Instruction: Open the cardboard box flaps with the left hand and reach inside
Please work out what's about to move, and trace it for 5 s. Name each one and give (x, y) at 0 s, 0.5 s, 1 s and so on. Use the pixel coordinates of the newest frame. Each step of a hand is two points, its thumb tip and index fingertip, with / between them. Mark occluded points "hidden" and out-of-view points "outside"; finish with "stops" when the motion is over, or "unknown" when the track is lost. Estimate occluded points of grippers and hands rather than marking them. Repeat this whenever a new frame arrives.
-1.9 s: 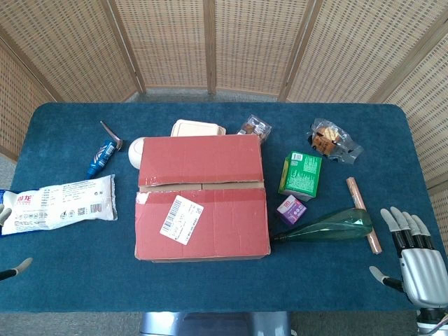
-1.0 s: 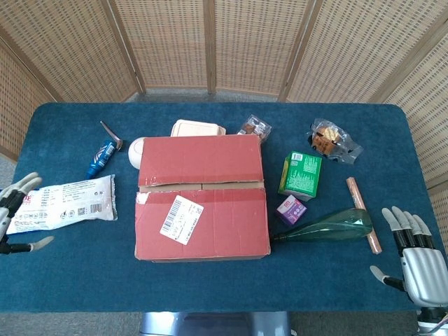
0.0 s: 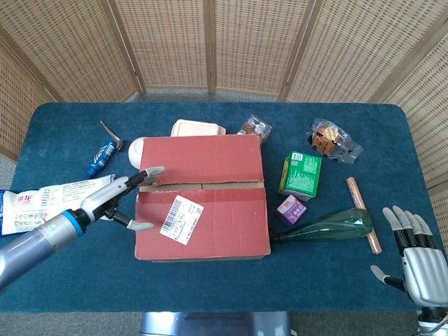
red cardboard box: (202, 199) (202, 199) (202, 199) (202, 199) (202, 203) (202, 217) stops
left robot hand: (152, 225)/(163, 169) (160, 221)/(170, 167) (155, 224)/(167, 167) (144, 254)/(173, 185) (147, 282)/(183, 210) (151, 308)/(193, 239) (152, 294)/(186, 231) (161, 267)/(185, 209) (169, 251)/(188, 195) (170, 238)/(186, 183) (165, 220)/(180, 163)

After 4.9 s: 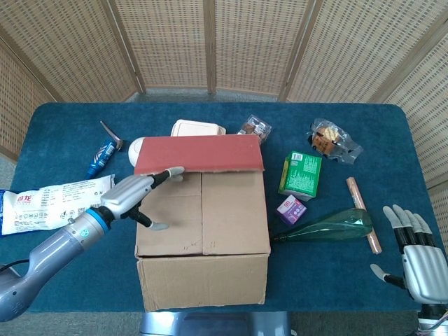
red cardboard box: (202, 217) (202, 214) (202, 205) (202, 198) (202, 202) (202, 202) (202, 202) (207, 202) (208, 202) stops
left robot hand: (167, 226)/(183, 169) (156, 198)/(169, 138) (156, 181)/(164, 124) (158, 169)/(161, 115) (169, 177)/(173, 124) (182, 204)/(200, 157) (198, 207)/(219, 159) (214, 203)/(237, 151) (228, 193)/(249, 137) (259, 189)/(280, 135) (272, 192)/(293, 140)

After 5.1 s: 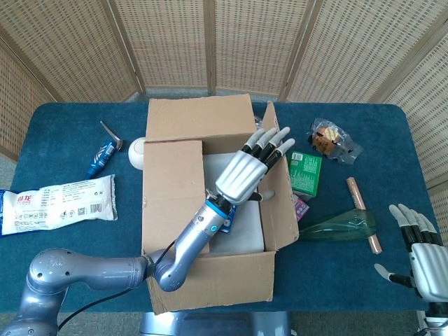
left robot hand: (273, 192)/(294, 141) (283, 194)/(307, 144) (281, 199)/(305, 149) (249, 200)/(276, 155) (215, 206)/(246, 164) (210, 213)/(241, 168) (217, 216)/(239, 180) (221, 217)/(233, 193) (226, 217)/(230, 195) (233, 220)/(232, 193) (233, 223)/(231, 193)

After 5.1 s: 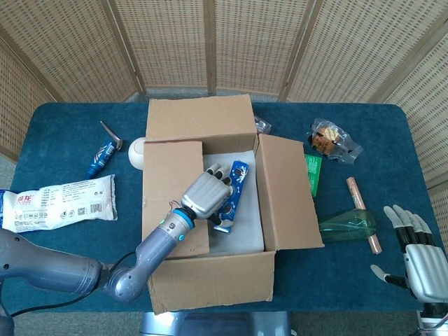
left robot hand: (232, 223)/(230, 193) (224, 222)/(220, 192) (208, 215)/(205, 179) (216, 218)/(212, 190) (222, 225)/(228, 175) (224, 229)/(224, 197) (225, 230)/(220, 201) (230, 225)/(219, 198) (232, 221)/(223, 190) (225, 220)/(217, 190) (233, 214)/(228, 174)

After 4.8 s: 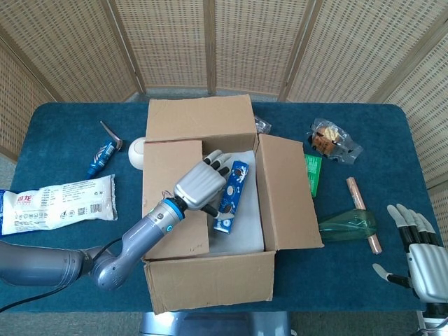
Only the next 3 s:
red cardboard box: (217, 201) (217, 201) (217, 201) (217, 201) (216, 201) (213, 202) (204, 202)
left robot hand: (233, 216)/(227, 179) (233, 211)/(230, 163) (230, 217)/(232, 165) (223, 214)/(221, 165) (206, 208)/(205, 156) (180, 203)/(179, 145) (141, 202)/(137, 140)
right robot hand: (374, 265)/(389, 207) (376, 265)/(391, 206) (376, 265)/(391, 206) (375, 265)/(390, 206) (372, 267)/(386, 208) (369, 269)/(382, 210) (367, 271)/(379, 212)

